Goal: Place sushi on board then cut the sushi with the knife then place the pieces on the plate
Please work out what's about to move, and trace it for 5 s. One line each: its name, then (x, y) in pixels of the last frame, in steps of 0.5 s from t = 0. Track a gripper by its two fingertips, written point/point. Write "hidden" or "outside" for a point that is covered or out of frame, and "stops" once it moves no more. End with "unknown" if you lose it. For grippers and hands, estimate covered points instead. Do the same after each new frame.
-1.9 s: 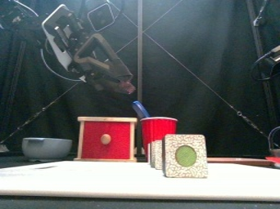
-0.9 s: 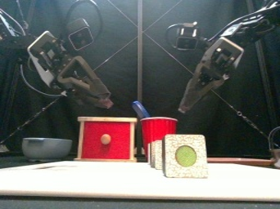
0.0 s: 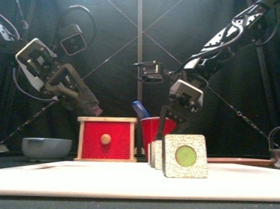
sushi piece with red centre: (159, 154) (164, 144) (194, 125) hidden hidden hidden hidden hidden hidden hidden hidden
sushi piece with green centre: (164, 154) (164, 154) (164, 154) (164, 154) (164, 154) (164, 154) (164, 154) (163, 154) (168, 148) (184, 133) (204, 136)
robot's left gripper: (92, 112)/(83, 103) (92, 112)/(83, 103) (92, 113)/(83, 103) (92, 113)/(85, 103) (92, 114)/(85, 104) (92, 114)/(85, 104) (92, 114)/(85, 104) (91, 116)/(85, 106) (90, 117)/(83, 108) stops
robot's right gripper: (153, 140)/(153, 142) (158, 138)/(159, 139) (187, 121)/(189, 122) (190, 145)/(195, 145) (191, 148)/(198, 149) (178, 109)/(179, 115) (169, 122)/(165, 125) (166, 131)/(163, 133) (159, 141)/(158, 141) (182, 124)/(183, 124) (202, 130)/(206, 130)

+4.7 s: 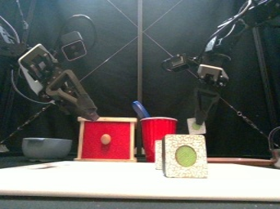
sushi piece with green centre: (196, 126) (208, 143) (213, 154) stops
sushi piece with red centre: (170, 154) (170, 154) (170, 154) (170, 154) (170, 154) (170, 154) (172, 154) (198, 150) (224, 147) (233, 153) (235, 154)
robot's left gripper: (89, 118)/(82, 108) (89, 118)/(83, 108) (90, 118)/(83, 109) (89, 118)/(83, 109) (90, 118)/(84, 109) (88, 120)/(82, 111) (87, 121)/(81, 112) (87, 121)/(81, 113) (86, 125)/(80, 117) stops
robot's right gripper: (192, 121)/(194, 121) (203, 140)/(207, 139) (208, 153)/(215, 152) (193, 118)/(198, 122) (177, 100)/(173, 111) (166, 125)/(164, 133) (165, 136)/(164, 140) (203, 124)/(205, 126) (216, 141)/(221, 142) (223, 148)/(229, 148) (198, 95)/(195, 107)

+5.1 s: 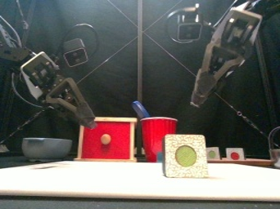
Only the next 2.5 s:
sushi piece with green centre: (185, 156) (185, 156) (185, 155) (190, 131) (205, 123) (226, 136)
robot's left gripper: (87, 125)/(81, 117) (87, 125)/(81, 117) (86, 126)/(80, 118) (86, 126)/(80, 118) (81, 132)/(74, 125) (81, 132)/(75, 125)
robot's right gripper: (199, 87)/(191, 102) (186, 102)/(175, 117) (175, 135)/(165, 142) (180, 124)/(178, 126) (197, 123)/(200, 123) (219, 135)/(225, 135)

